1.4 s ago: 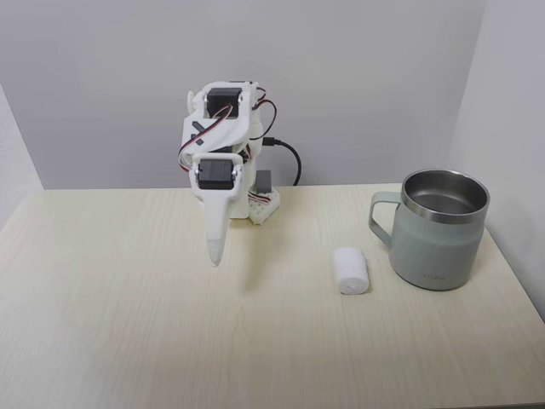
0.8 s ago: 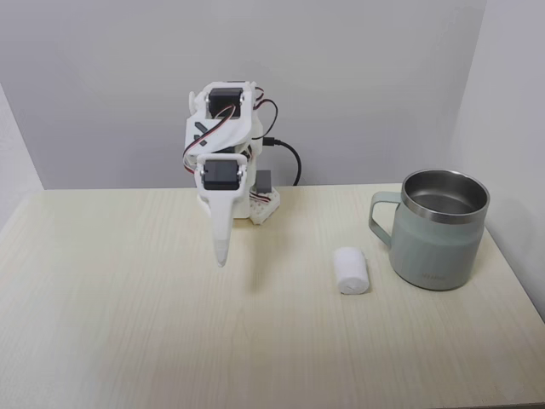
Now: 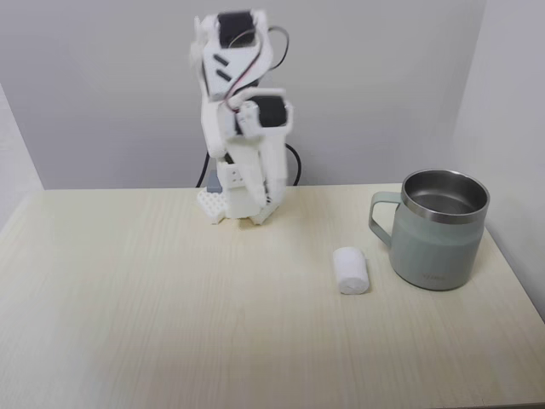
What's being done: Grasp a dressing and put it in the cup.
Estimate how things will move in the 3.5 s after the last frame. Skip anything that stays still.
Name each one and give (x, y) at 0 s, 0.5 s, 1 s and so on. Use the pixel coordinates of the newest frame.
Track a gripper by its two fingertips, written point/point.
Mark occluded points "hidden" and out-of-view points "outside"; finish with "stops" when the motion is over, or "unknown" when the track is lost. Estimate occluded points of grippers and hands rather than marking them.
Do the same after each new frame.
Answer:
white gauze roll: (351, 270) (350, 270) (349, 269) (348, 252) (349, 209) (369, 163) (420, 166) (451, 169)
white robot gripper: (264, 206)/(277, 203) (290, 235)/(312, 234) (316, 265)/(348, 265) (333, 264)/(368, 265) (337, 219)/(365, 218) (359, 177)/(381, 174) (412, 180)/(434, 178) (443, 182)/(465, 180)

